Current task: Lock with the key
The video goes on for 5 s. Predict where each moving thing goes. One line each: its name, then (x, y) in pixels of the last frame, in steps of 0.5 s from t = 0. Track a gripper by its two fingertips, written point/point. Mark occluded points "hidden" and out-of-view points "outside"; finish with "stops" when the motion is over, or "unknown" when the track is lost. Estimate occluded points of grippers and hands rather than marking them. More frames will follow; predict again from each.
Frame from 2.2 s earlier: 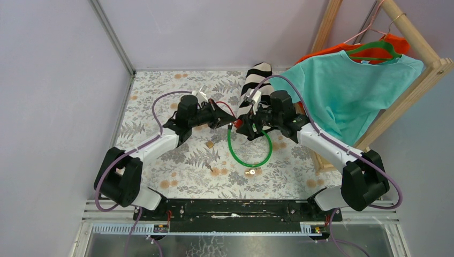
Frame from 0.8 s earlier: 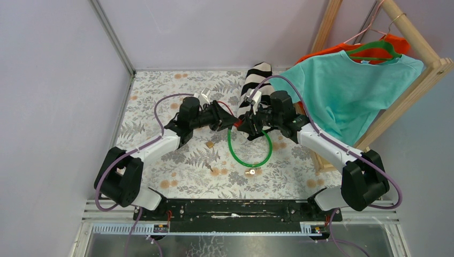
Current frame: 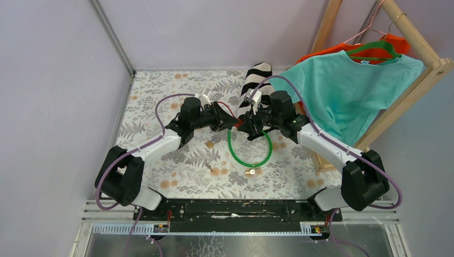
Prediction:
red cable padlock: (229, 114) (220, 109) (222, 112) stops
robot's left gripper: (237, 122)/(238, 120) (228, 115)/(229, 114) (231, 121)/(231, 121) (233, 122)/(233, 123) (233, 122)/(233, 123) (233, 122)/(234, 122) (233, 121)/(233, 121) stops
robot's right gripper: (238, 128)/(242, 122) (240, 128)/(246, 116) (238, 131)/(239, 122) (238, 135)/(237, 131) (237, 133)/(237, 132) (238, 132)/(238, 130) (237, 129)/(238, 127) (237, 128)/(239, 126) (239, 129)/(243, 121) (236, 129)/(237, 127) (236, 126)/(237, 125)

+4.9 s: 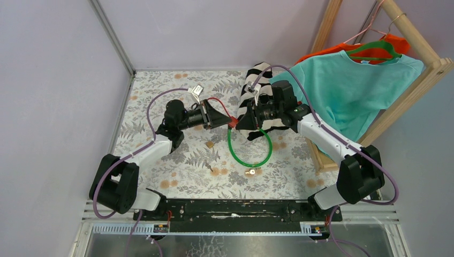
red cable padlock: (222, 112) (221, 112) (221, 113) (221, 113) (221, 113) (221, 113) (219, 113) (213, 112) (208, 111) (210, 114) (214, 117)
robot's left gripper: (231, 119)/(232, 118) (230, 119)/(231, 118) (229, 119)/(230, 118) (229, 119)/(230, 118) (229, 119)/(230, 118) (229, 119)/(230, 118) (228, 119)/(229, 118) (226, 122)/(226, 120) (216, 115)/(216, 114) (219, 116)/(219, 115) (222, 121)/(222, 119)
robot's right gripper: (236, 127)/(237, 125) (236, 125)/(237, 124) (238, 127)/(243, 120) (237, 126)/(241, 120) (234, 128)/(236, 124) (234, 128)/(235, 126) (235, 126)/(236, 125) (234, 129)/(235, 127) (244, 136)/(244, 136) (233, 130)/(238, 120) (229, 132)/(234, 125)

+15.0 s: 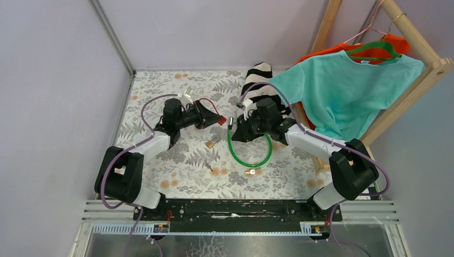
red cable padlock: (212, 111) (207, 111) (194, 124) (183, 136) stops
robot's left gripper: (221, 118)/(222, 116) (211, 115)/(213, 114) (193, 134)/(195, 134) (187, 143)/(191, 141) (170, 141)/(182, 136) (137, 121)/(152, 115) (143, 116)/(158, 112) (161, 106)/(179, 110) (158, 101)/(176, 105) (155, 103)/(176, 109) (153, 103)/(174, 109)
robot's right gripper: (232, 138)/(234, 137) (236, 139)/(237, 138) (236, 139)/(238, 137) (235, 140)/(236, 138) (210, 152)/(211, 151) (191, 166)/(192, 163) (198, 164)/(205, 148) (240, 130)/(254, 115) (273, 124)/(293, 115) (287, 116)/(309, 109) (289, 118)/(311, 111)

